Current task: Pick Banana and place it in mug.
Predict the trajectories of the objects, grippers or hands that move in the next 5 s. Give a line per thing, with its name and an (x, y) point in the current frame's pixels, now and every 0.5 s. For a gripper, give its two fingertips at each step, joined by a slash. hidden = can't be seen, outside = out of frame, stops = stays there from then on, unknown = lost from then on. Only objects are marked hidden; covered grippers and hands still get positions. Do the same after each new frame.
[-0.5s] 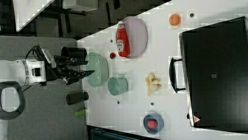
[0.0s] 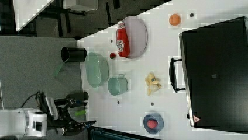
peeled yellow toy banana: (153, 84) (153, 84) (153, 84) (152, 82) (151, 80) (149, 78) (127, 83) (106, 87) (96, 91) (99, 94) (104, 94)
black robot gripper: (87, 104)/(96, 121) (112, 99)/(119, 109) (137, 94)/(142, 96) (148, 89)/(151, 88) (149, 83)/(151, 83) (149, 79)/(151, 78) (128, 84)/(129, 83) (106, 88)/(108, 88) (97, 92)/(99, 92) (100, 94)/(101, 95) (104, 95)/(106, 95)

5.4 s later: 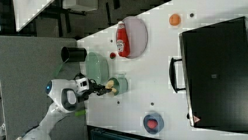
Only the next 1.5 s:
peeled yellow toy banana: (111, 89) (113, 88) (114, 88) (116, 87)
black robot gripper: (110, 90)/(112, 90) (99, 85)/(104, 91) (89, 80)/(95, 91) (78, 76)/(87, 91)

